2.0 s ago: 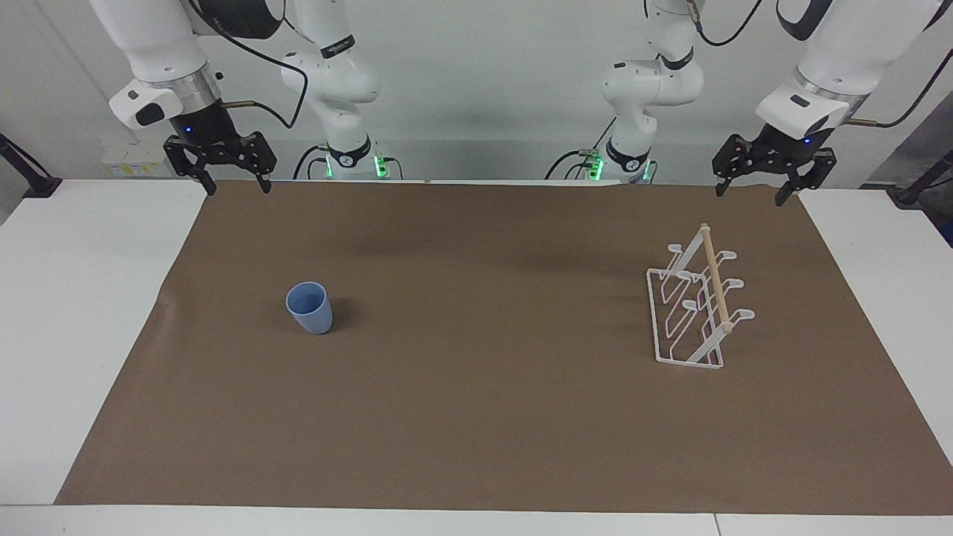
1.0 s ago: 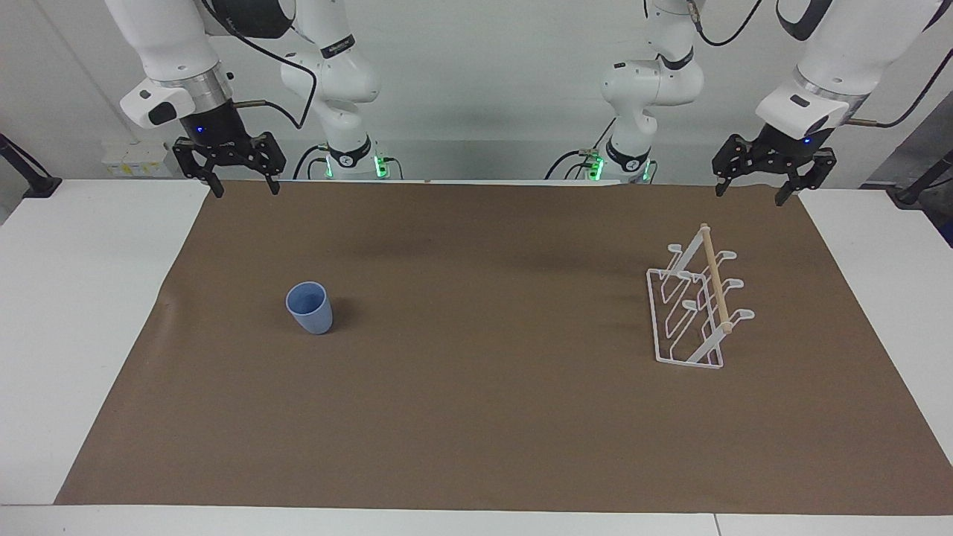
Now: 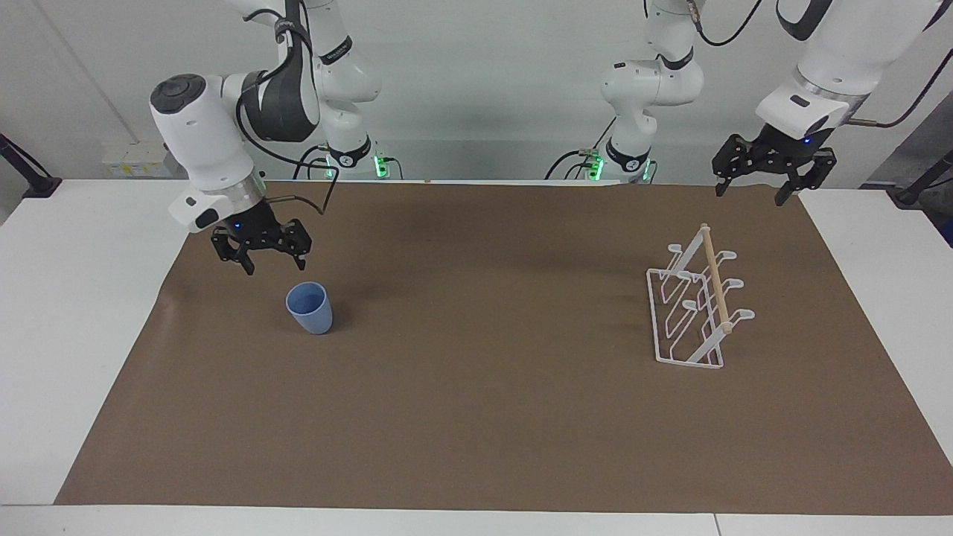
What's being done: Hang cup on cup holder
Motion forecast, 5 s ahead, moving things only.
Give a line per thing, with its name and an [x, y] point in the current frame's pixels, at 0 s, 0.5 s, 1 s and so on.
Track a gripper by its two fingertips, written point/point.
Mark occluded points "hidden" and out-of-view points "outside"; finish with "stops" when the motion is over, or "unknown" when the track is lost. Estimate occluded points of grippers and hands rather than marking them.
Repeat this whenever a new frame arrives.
blue plastic cup: [310, 307] [310, 307] [310, 307] [310, 307] [310, 307] [310, 307] [312, 305] [306, 296] [288, 264] [270, 224] [287, 218]
robot's right gripper: [254, 273]/[302, 269] [256, 300]/[301, 296] [261, 304]/[305, 300] [263, 304]/[303, 301] [275, 306]/[302, 303] [291, 305]/[300, 304] [295, 304]/[298, 304] [289, 296]/[291, 296] [265, 263]/[268, 263] [243, 216]/[246, 216] [259, 216]/[262, 216]

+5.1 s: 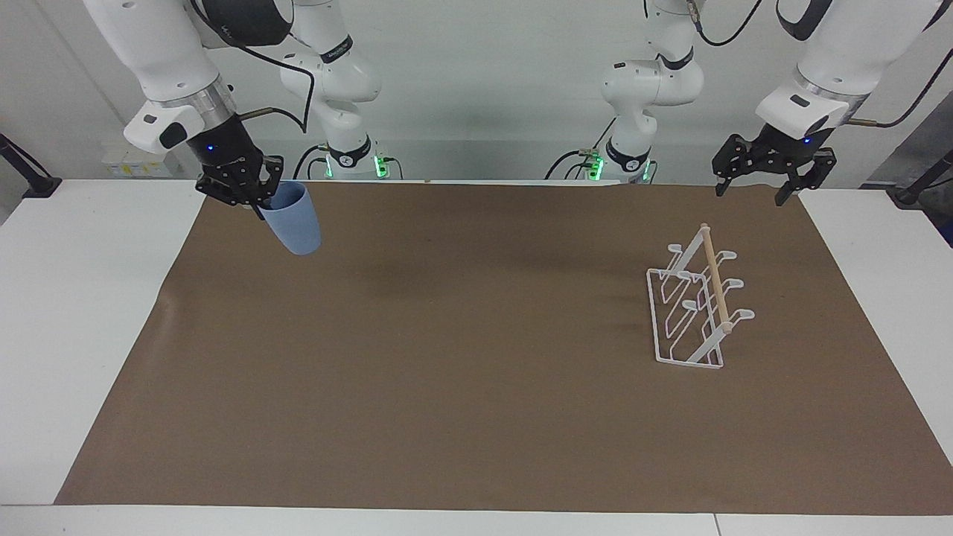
blue plastic cup: [290, 217] [356, 213] [433, 199] [492, 188] [524, 176] [542, 165] [546, 161] [545, 161] [543, 161] [544, 161] [566, 173]
robot's left gripper: [723, 192]/[778, 200] [731, 191]/[785, 198] [732, 188]/[786, 194] [722, 181]/[775, 188] [665, 178]/[713, 205] [629, 168]/[661, 209] [583, 163]/[600, 202] [551, 154]/[565, 191] [542, 157]/[552, 187] [542, 157]/[552, 188] [565, 171]/[577, 199]
robot's right gripper: [265, 217]/[268, 216] [331, 217]/[334, 215] [419, 201]/[421, 201] [471, 187]/[473, 187] [504, 174]/[506, 174] [523, 163]/[525, 162] [527, 160]/[529, 159] [527, 160]/[529, 159] [524, 159]/[526, 159] [522, 160]/[528, 158] [516, 160]/[535, 156]

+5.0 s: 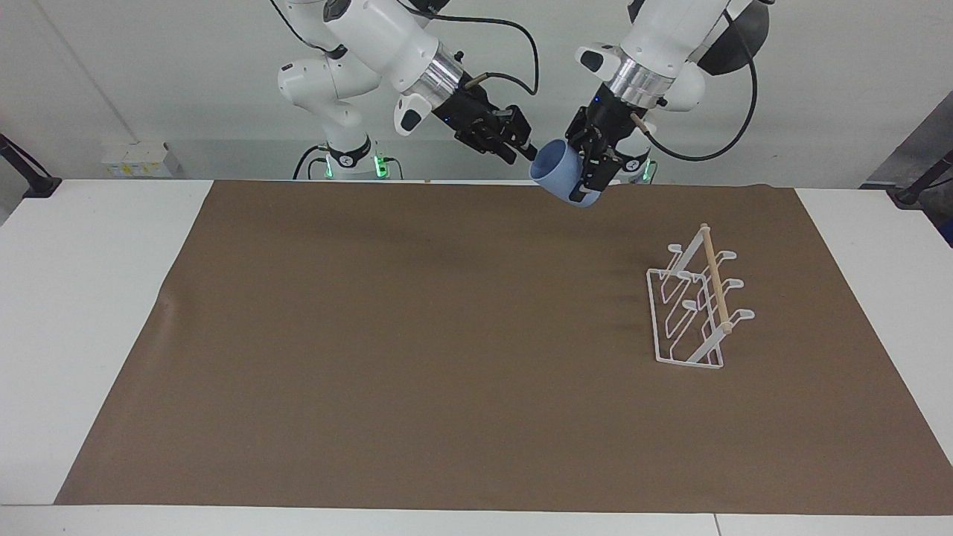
blue plastic cup: [566, 173] [616, 192] [678, 206] [718, 227] [725, 254] [730, 267] [728, 277] [719, 279] [714, 284] [689, 307] [676, 322]
robot's left gripper: [565, 171]/[577, 199] [617, 190]/[631, 215] [677, 201]/[693, 224] [725, 218]/[743, 241] [733, 246]/[750, 270] [739, 257]/[750, 282] [734, 267]/[745, 290] [722, 267]/[734, 288] [725, 269]/[735, 290] [721, 266]/[733, 291] [716, 260]/[736, 281]
robot's right gripper: [516, 160]/[535, 156] [508, 165]/[527, 159] [466, 194]/[488, 184] [421, 202]/[447, 196] [349, 202]/[377, 198] [298, 193]/[328, 193] [259, 193]/[302, 192] [254, 202]/[302, 201] stops

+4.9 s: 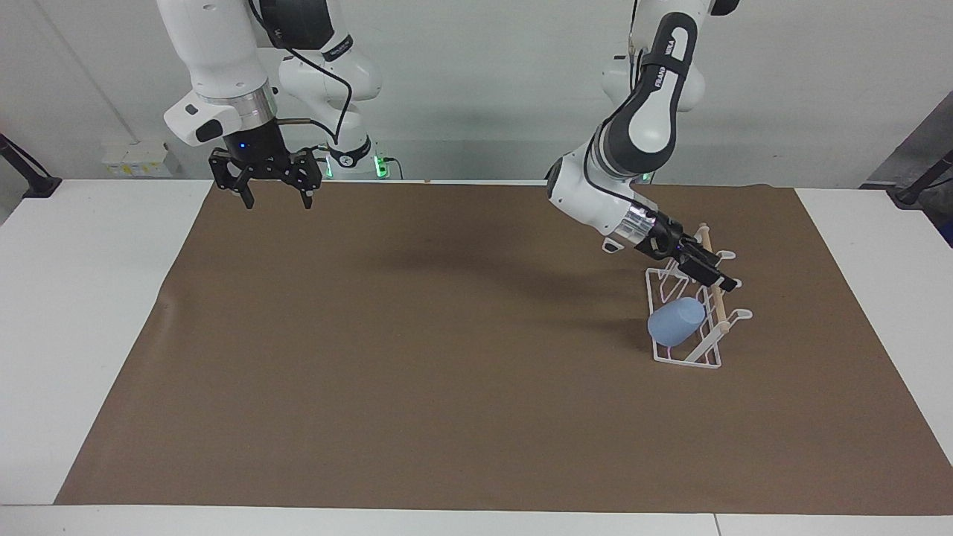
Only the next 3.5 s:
robot's left gripper: [718, 263]/[734, 286] [695, 244]/[734, 254] [682, 239]/[731, 246] [694, 211]/[746, 217] [710, 175]/[767, 182] [726, 175]/[781, 182] [748, 186]/[802, 192] [753, 183]/[807, 189]

